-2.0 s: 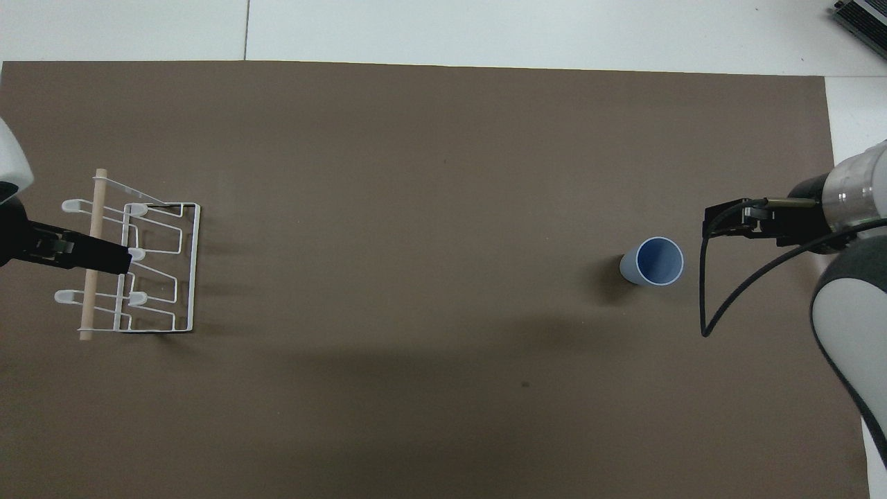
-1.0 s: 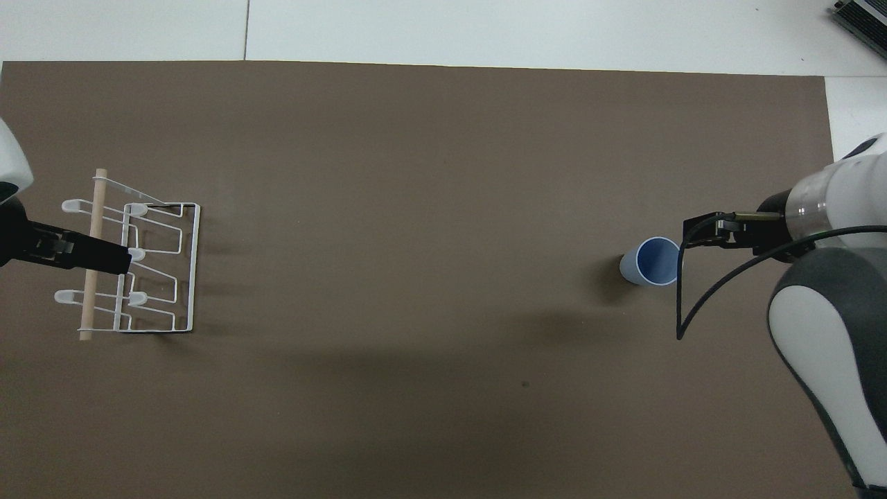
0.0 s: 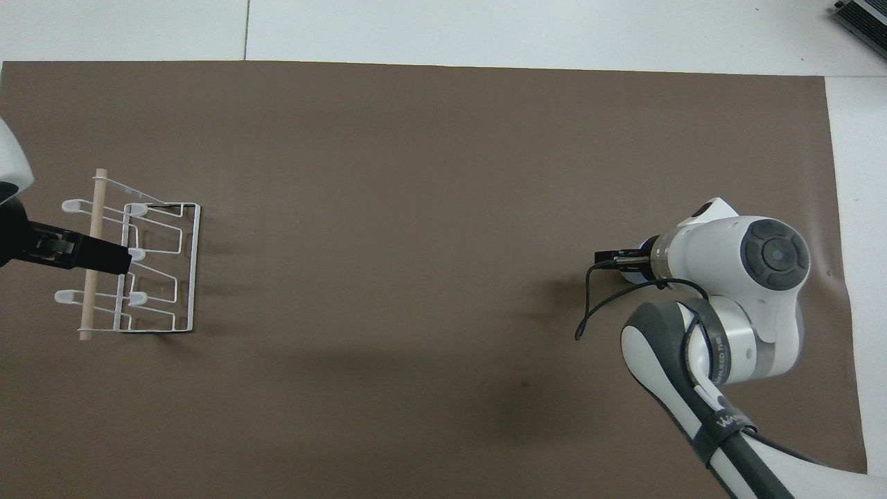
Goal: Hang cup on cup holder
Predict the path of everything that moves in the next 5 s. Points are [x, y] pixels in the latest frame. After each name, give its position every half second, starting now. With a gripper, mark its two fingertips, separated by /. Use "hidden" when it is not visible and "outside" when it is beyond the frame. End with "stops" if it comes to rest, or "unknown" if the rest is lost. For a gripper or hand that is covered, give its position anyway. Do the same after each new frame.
blue plastic cup: [651, 262] [651, 262] [651, 259] [675, 248] [638, 255] [500, 282] [389, 273] [337, 254] [302, 255] [290, 267] [292, 270]
robot's left gripper: [114, 261]/[35, 247] [114, 261]/[35, 247] [114, 261]/[35, 247] [114, 261]/[35, 247] [114, 261]/[35, 247] [114, 261]/[35, 247] [114, 261]/[35, 247] [118, 269]/[39, 254] [122, 287]/[64, 241] [137, 303]/[115, 231] [178, 301]/[174, 219]
robot's right gripper: [652, 262]/[601, 261] [648, 265]/[610, 265] [634, 259]/[631, 259] [671, 243]/[668, 243] [614, 254]/[611, 253] [479, 276]/[477, 275] [383, 254]/[380, 252] [338, 213]/[337, 209] [298, 234]/[298, 230] stops

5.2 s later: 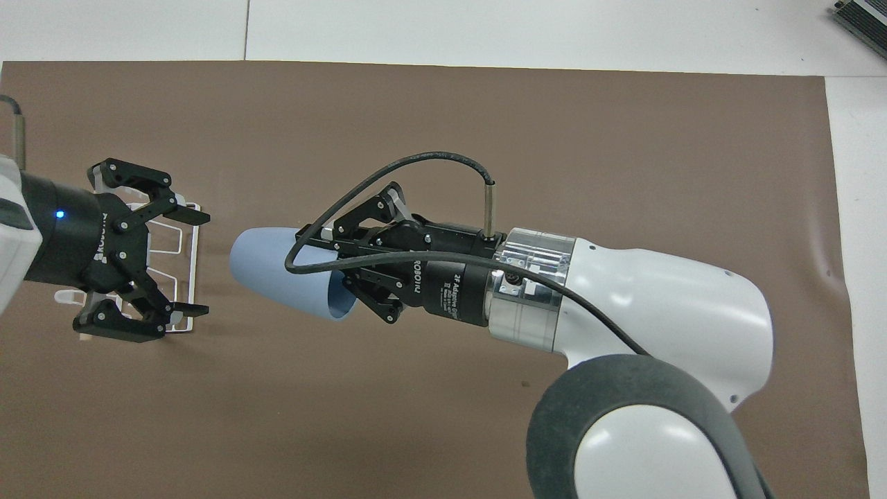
blue plastic cup: [292, 270] [295, 272] [297, 273] [295, 274] [272, 268] [228, 261] [168, 262] [127, 245] [99, 229] [83, 215] [79, 205]
robot's left gripper: [193, 305]/[195, 221] [257, 306]/[261, 218] [283, 311]/[289, 228] [280, 307]/[288, 234] [262, 300]/[270, 230] [210, 287]/[218, 220] [126, 287]/[136, 223] [84, 272]/[90, 210] [63, 258]/[66, 199] [54, 237]/[62, 182] [56, 222]/[62, 170]
robot's right gripper: [301, 240]/[300, 236] [303, 241]/[302, 238] [303, 243]/[302, 239] [302, 247]/[301, 243] [313, 269]/[302, 216] [323, 271]/[305, 223] [461, 259]/[422, 260] [598, 240]/[562, 254] [686, 245]/[648, 251] [708, 268]/[669, 271] [716, 283]/[659, 287]

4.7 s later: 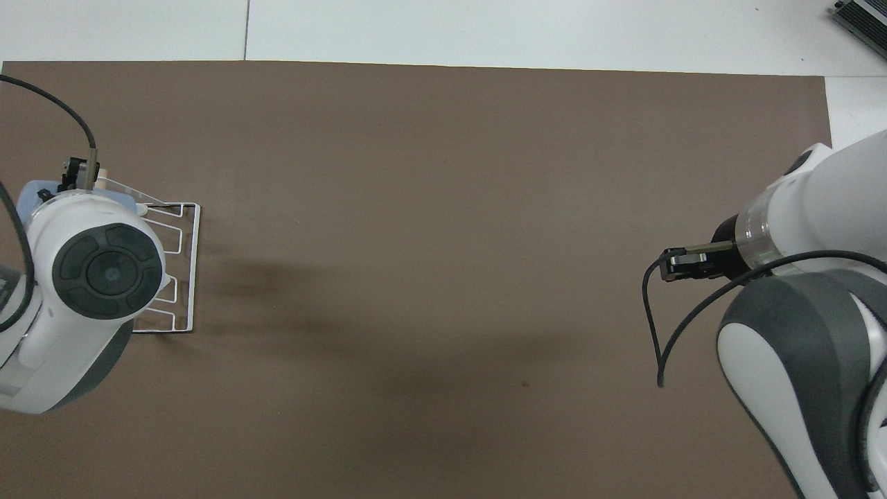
blue plastic cup: [78, 209] [79, 202] [95, 201] [165, 213] stops
robot's left gripper: [56, 227]/[62, 173] [61, 223]/[66, 171] [69, 228]/[64, 164] [67, 235]/[50, 170] [75, 267]/[33, 203] [93, 237]/[29, 180] [129, 226]/[49, 196] [117, 239]/[34, 216] [81, 256]/outside [85, 252]/[5, 240] [86, 250]/[5, 246]
robot's right gripper: [709, 280]/[664, 284] [723, 282]/[655, 287] [723, 282]/[655, 287] [724, 282]/[655, 287] [742, 280]/[673, 282] [752, 280]/[682, 280] stops

